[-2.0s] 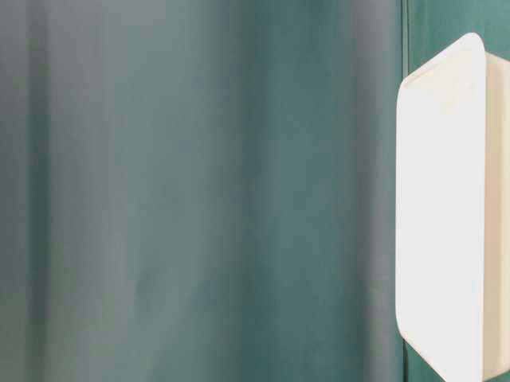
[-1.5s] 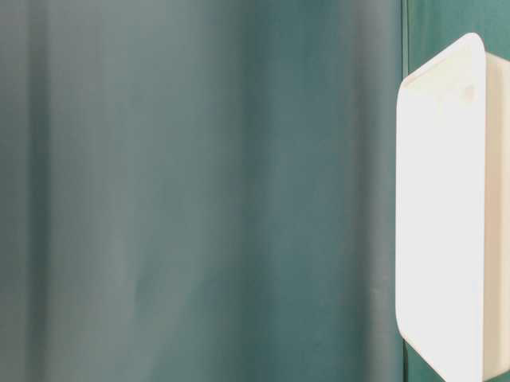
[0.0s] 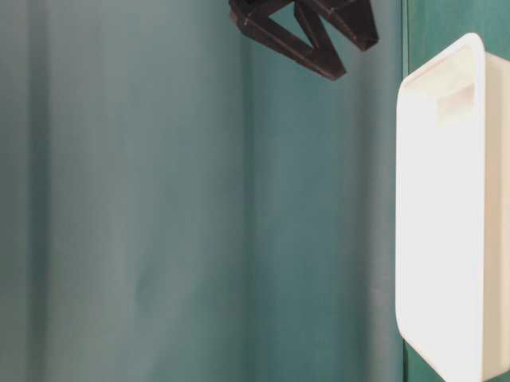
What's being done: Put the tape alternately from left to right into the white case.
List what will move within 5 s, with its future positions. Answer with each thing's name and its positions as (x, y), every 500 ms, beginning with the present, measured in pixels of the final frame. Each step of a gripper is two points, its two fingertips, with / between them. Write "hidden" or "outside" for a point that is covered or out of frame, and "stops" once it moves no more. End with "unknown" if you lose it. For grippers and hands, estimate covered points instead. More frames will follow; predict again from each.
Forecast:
white tape roll: hidden hidden hidden hidden hidden hidden hidden hidden hidden (508, 92) (493, 83)
robot's right gripper: (355, 45)/(338, 71) (359, 43)/(341, 70) (366, 28)/(348, 63) outside/(400, 37) outside/(498, 74) outside outside outside outside outside (468, 101)/(463, 103)

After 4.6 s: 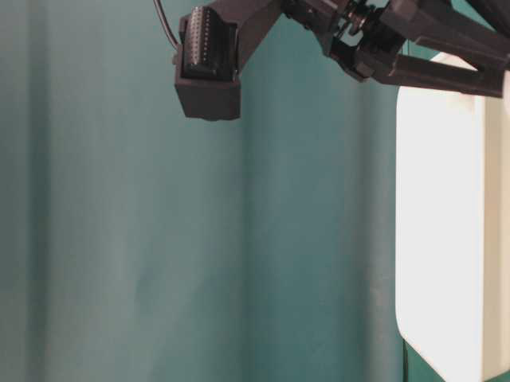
white tape roll: (508, 92) (480, 86) (420, 101) (425, 108) (442, 118) (460, 128) stops
robot's right gripper: outside (444, 106)/(440, 107) (396, 109)/(393, 108) (404, 114)/(401, 112) (407, 118)/(396, 110) (412, 121)/(393, 107) (417, 107)/(395, 100) (439, 43)/(409, 60) (462, 1)/(425, 38) stops

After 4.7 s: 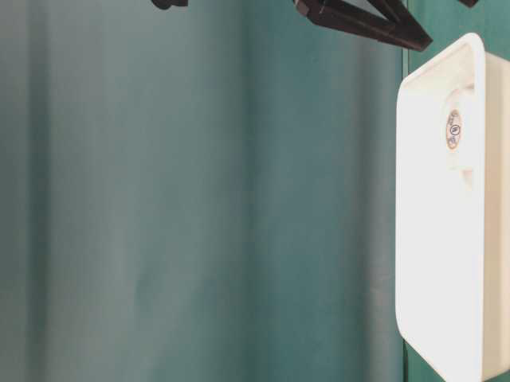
yellow tape roll: hidden hidden hidden hidden hidden hidden hidden hidden hidden (428, 251) (399, 226)
robot's left gripper: outside outside outside outside outside outside outside outside (496, 288)/outside (398, 240)/(410, 241) (375, 226)/(384, 222)
robot's right gripper: (460, 2)/(423, 39) (463, 0)/(425, 38) outside/(430, 33) outside/(435, 29) outside/(435, 29) outside/(435, 28) outside/(438, 25) outside/(439, 25) outside/(438, 25) outside/(443, 21) outside/(442, 22)

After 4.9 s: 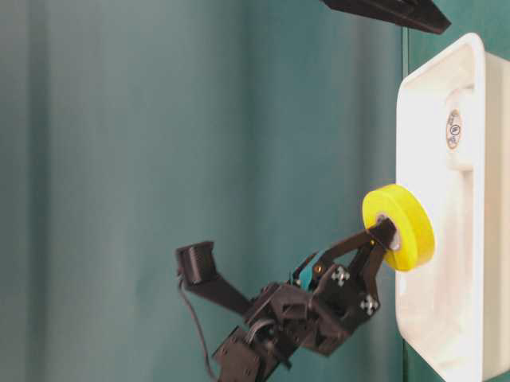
yellow tape roll: (398, 228) (400, 215) (423, 204) (437, 203) (441, 204) stops
robot's left gripper: (374, 227)/(383, 224) (378, 218)/(387, 212) (373, 221)/(393, 207) (371, 226)/(397, 209) (362, 222)/(390, 210) (366, 230)/(403, 233) (387, 248)/(437, 275) (406, 285)/(459, 327) (407, 287)/(460, 328) (419, 297)/(475, 342) (420, 298)/(475, 343)
robot's right gripper: outside/(443, 21) outside/(442, 22) outside/(443, 21) outside/(442, 22) outside/(440, 24) outside/(440, 24) outside/(440, 24) outside/(440, 24) outside/(447, 45) outside/(468, 157) outside

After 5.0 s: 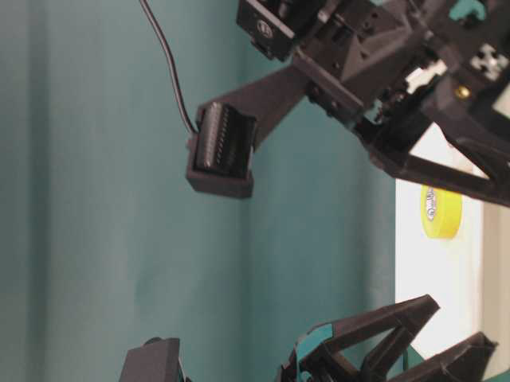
blue tape roll: hidden hidden hidden hidden hidden hidden hidden hidden (464, 168) (407, 145) (387, 139)
robot's right gripper: outside outside outside outside outside outside outside outside (431, 174)/(425, 173) (385, 152)/(381, 150) (369, 140)/(366, 137)

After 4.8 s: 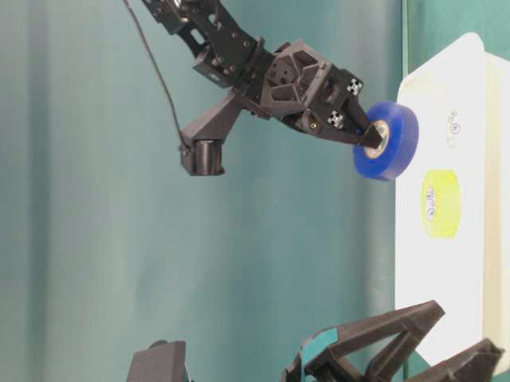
blue tape roll: (386, 141) (389, 137) (391, 134) (416, 137) stops
robot's left gripper: (425, 304)/(482, 350) (425, 303)/(482, 350) (426, 304)/(482, 350) (426, 304)/(482, 350) (426, 304)/(483, 350) (426, 304)/(482, 350) (425, 303)/(482, 350) (422, 300)/(478, 345) (460, 253)/outside (508, 202)/outside outside
robot's right gripper: (370, 144)/(366, 142) (375, 141)/(372, 138) (377, 137)/(374, 134) (389, 141)/(366, 120) (383, 124)/(360, 107) (390, 98)/(362, 92) (407, 76)/(374, 87) (418, 50)/(382, 72) (421, 47)/(386, 69) (430, 40)/(394, 63) (436, 34)/(399, 59)

